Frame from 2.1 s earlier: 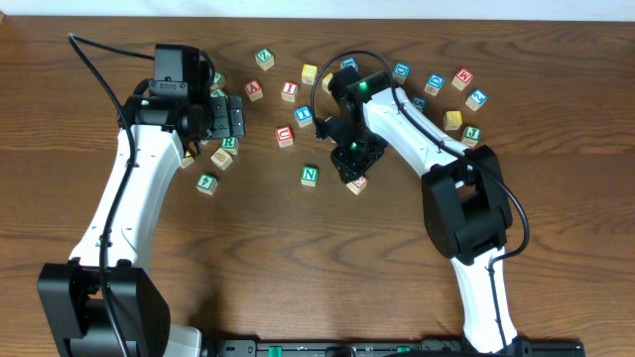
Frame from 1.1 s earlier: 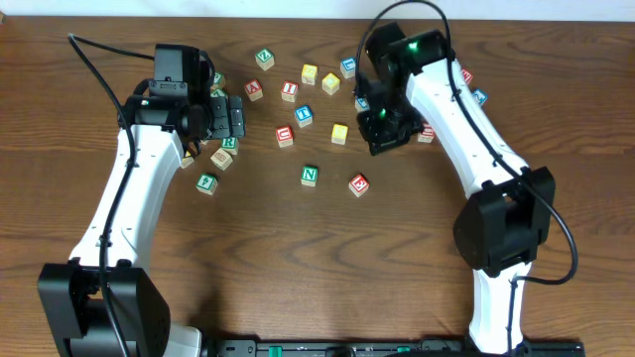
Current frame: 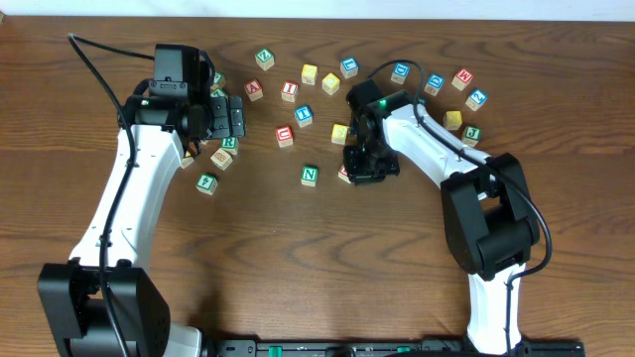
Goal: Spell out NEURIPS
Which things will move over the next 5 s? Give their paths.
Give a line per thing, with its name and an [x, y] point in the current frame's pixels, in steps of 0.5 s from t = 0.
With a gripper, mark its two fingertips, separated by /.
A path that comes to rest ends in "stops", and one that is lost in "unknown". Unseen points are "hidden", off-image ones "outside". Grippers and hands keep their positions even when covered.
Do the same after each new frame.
red E block: [347, 174] [343, 169] [338, 165] [338, 165] [338, 165] [337, 170] [337, 175] [336, 180] stops
robot's right gripper: [357, 183]/[359, 183] [349, 172]/[354, 172] [354, 158]/[358, 157] [341, 143]/[344, 142] [337, 150]/[341, 149] [339, 153]/[343, 152] [335, 162]/[339, 161] [332, 167]/[335, 167] [341, 157]/[344, 156] [354, 188]/[357, 187] [348, 194]/[351, 193]

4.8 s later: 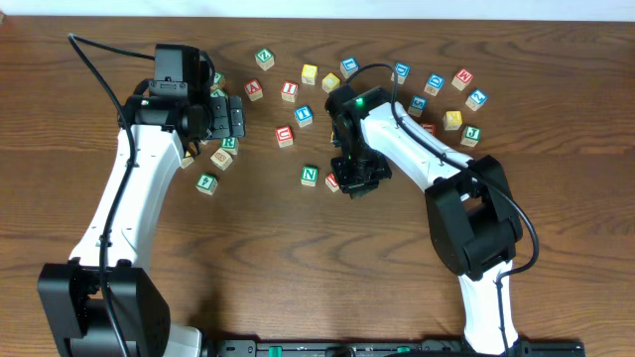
robot's right gripper: [353, 196]/[356, 195] [339, 192]/[343, 191] [333, 190]/[337, 189] [329, 189]/[333, 188] [331, 173]/[336, 172] [348, 163]/[353, 163] [350, 179]/[355, 179] [342, 178]/[349, 178] [342, 180]/[348, 180] [340, 177]/[347, 176] [338, 174]/[346, 174]

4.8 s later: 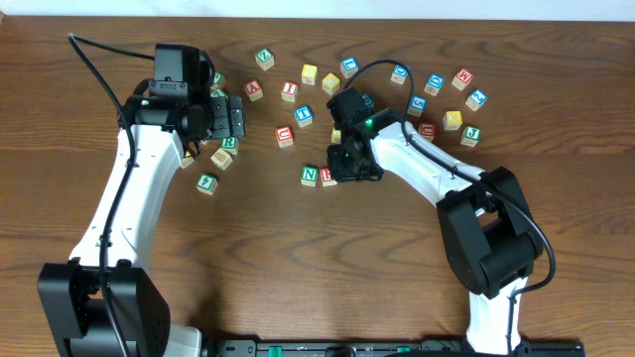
robot's right gripper: [339, 174]/[346, 174] [336, 175]/[344, 175] [332, 174]/[340, 174] [333, 174]/[339, 174] [326, 153]/[334, 152] [307, 157]/[313, 156] [309, 156]/[314, 156] [309, 163]/[313, 162] [310, 166]/[315, 165] [309, 166]/[314, 166] [327, 158]/[332, 158]

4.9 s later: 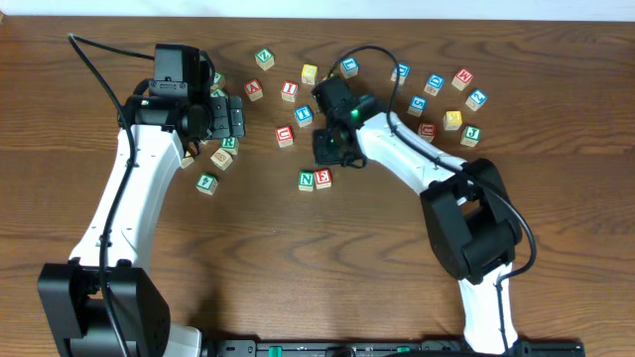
robot's right gripper: [324, 156]/[330, 156] [321, 163]/[326, 162] [324, 168]/[329, 167] [324, 167]/[328, 167] [320, 167]/[325, 167] [319, 169]/[324, 168] [317, 155]/[322, 154] [337, 119]/[344, 118] [341, 118]/[350, 117] [340, 108]/[351, 107] [338, 106]/[352, 104]

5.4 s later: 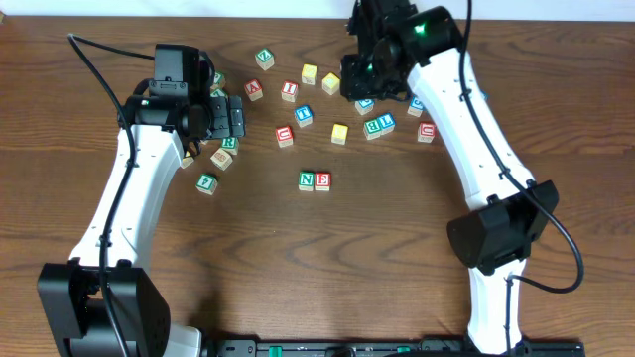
robot's left gripper: [188, 121]/[236, 118] [188, 121]/[236, 118] [188, 111]/[236, 108] [223, 104]/[263, 117] [219, 106]/[261, 117] [191, 96]/[239, 99] [181, 94]/[231, 94] stops
robot's right gripper: [345, 90]/[363, 88] [353, 82]/[375, 80] [361, 86]/[385, 85] [370, 92]/[396, 92] [415, 120]/[442, 127] [414, 131]/[443, 137] [417, 127]/[444, 131] [418, 125]/[445, 129] [420, 128]/[441, 131] [421, 131]/[435, 133] [417, 135]/[434, 135]

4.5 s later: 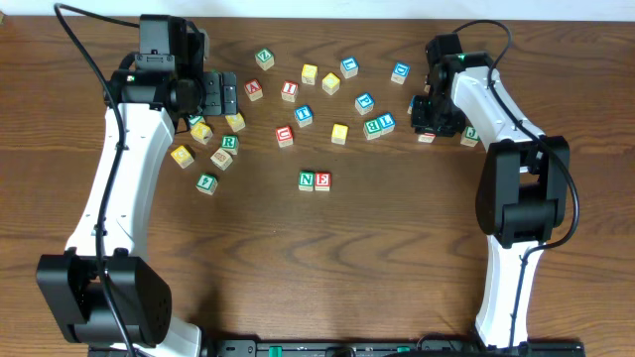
red U block: [426, 133] [428, 134] hidden hidden [402, 131] [403, 131] [407, 139] [394, 158] [383, 163] stops
robot's right gripper: [421, 131]/[435, 133] [417, 135]/[434, 135] [386, 156]/[402, 150] [384, 158]/[400, 149] [406, 120]/[429, 116] [397, 132]/[413, 128] [402, 136]/[410, 134] [383, 163]/[391, 159] [371, 163]/[385, 153] [396, 150]/[404, 148] [399, 154]/[402, 153]

